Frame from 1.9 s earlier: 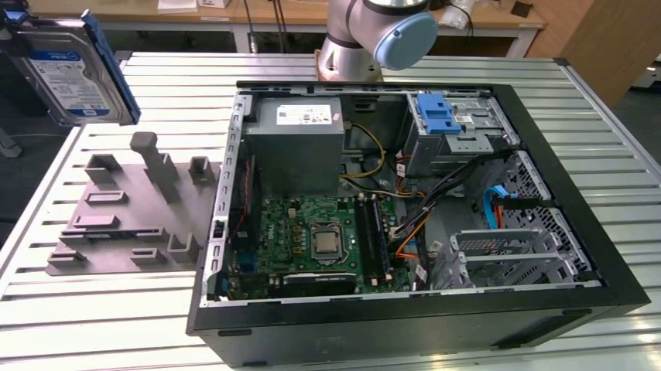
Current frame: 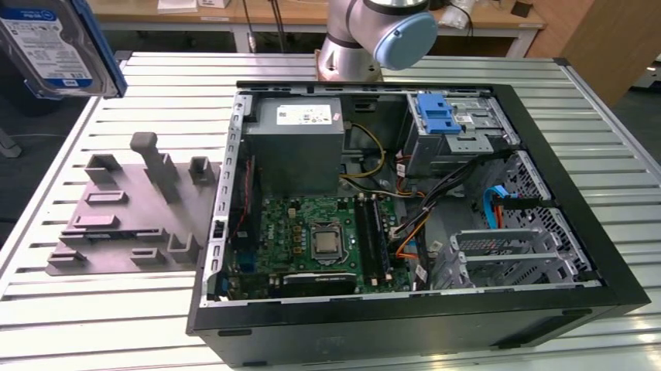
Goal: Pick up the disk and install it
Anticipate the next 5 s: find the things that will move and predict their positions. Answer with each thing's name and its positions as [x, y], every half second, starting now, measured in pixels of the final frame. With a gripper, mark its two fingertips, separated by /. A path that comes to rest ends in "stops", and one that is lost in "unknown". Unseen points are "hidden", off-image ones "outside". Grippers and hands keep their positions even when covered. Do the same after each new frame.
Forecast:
gripper: [6, 2]/outside outside outside outside outside outside outside outside outside stops

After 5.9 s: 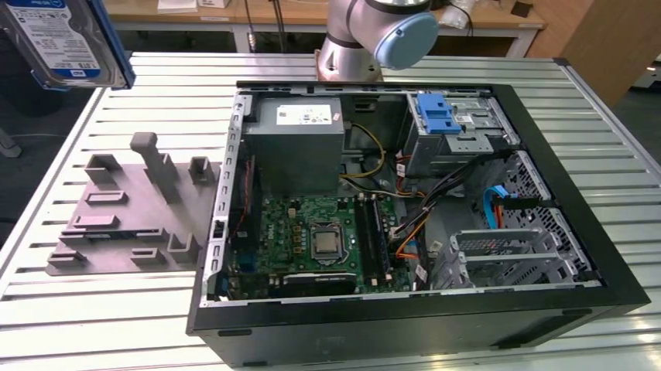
hard disk in blue caddy: [64, 32] [66, 32] [67, 32] [68, 32] [70, 32] [73, 32] [77, 32] [81, 32] [86, 32] [91, 32] [93, 32]
gripper: outside outside/[1, 1] outside/[3, 1] outside/[5, 1] outside/[6, 1] outside/[7, 1] outside/[8, 1] outside/[18, 1] outside/[25, 1] outside/[29, 1] outside/[33, 1]

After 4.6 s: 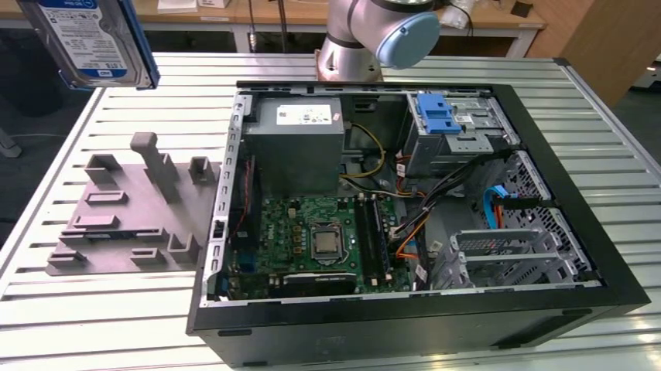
hard disk in blue caddy: [92, 32] [93, 32] [94, 32] [95, 32] [98, 32] [101, 32] [104, 32] [107, 32] [111, 32] [114, 32] [118, 32]
gripper: outside/[31, 1] outside/[33, 1] outside/[34, 1] outside/[36, 1] outside/[37, 1] outside/[39, 1] outside/[44, 2] outside/[50, 2] outside/[55, 2] outside/[59, 2] outside/[63, 2]

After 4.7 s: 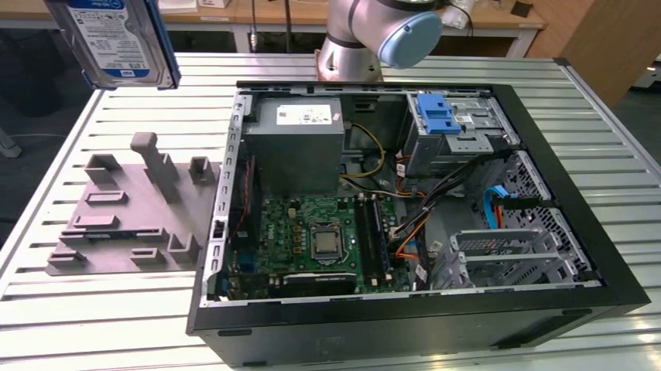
hard disk in blue caddy: [116, 32] [119, 32] [123, 32] [126, 32] [129, 32] [132, 32] [134, 32] [136, 32] stops
gripper: outside/[60, 2] outside/[64, 2] outside/[69, 2] outside/[72, 2] outside/[76, 2] outside/[80, 2] outside/[83, 2] outside/[85, 2] outside/[86, 2] stops

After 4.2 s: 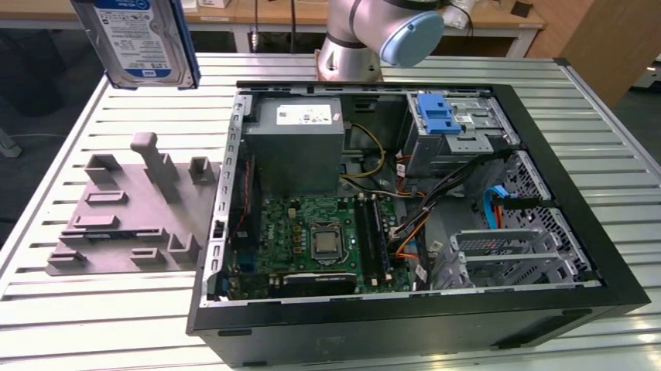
hard disk in blue caddy: [138, 32] [140, 32] [141, 32] [143, 32] [144, 32] [146, 32] [147, 32] [149, 32] stops
gripper: outside/[87, 2] outside/[90, 2] outside/[91, 3] outside/[93, 3] outside/[94, 3] outside/[96, 3] outside/[98, 3] outside/[99, 3] outside/[101, 3] stops

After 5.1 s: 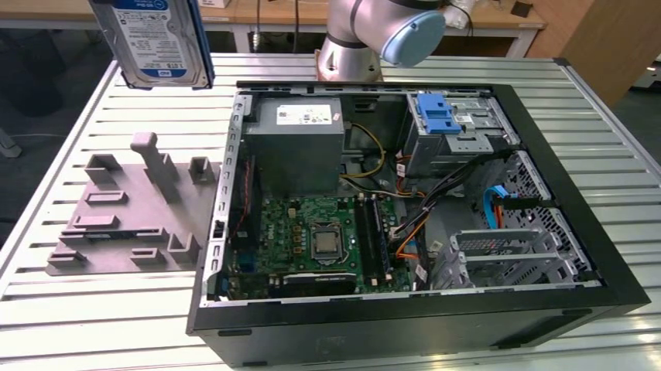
hard disk in blue caddy: [154, 32] [156, 32] [158, 32] [160, 32] [162, 32] [164, 32] [166, 32] [168, 32] stops
gripper: outside/[106, 3] outside/[108, 3] outside/[111, 3] outside/[113, 3] outside/[115, 3] outside/[117, 3] outside/[120, 3] outside/[122, 3] outside/[124, 3] stops

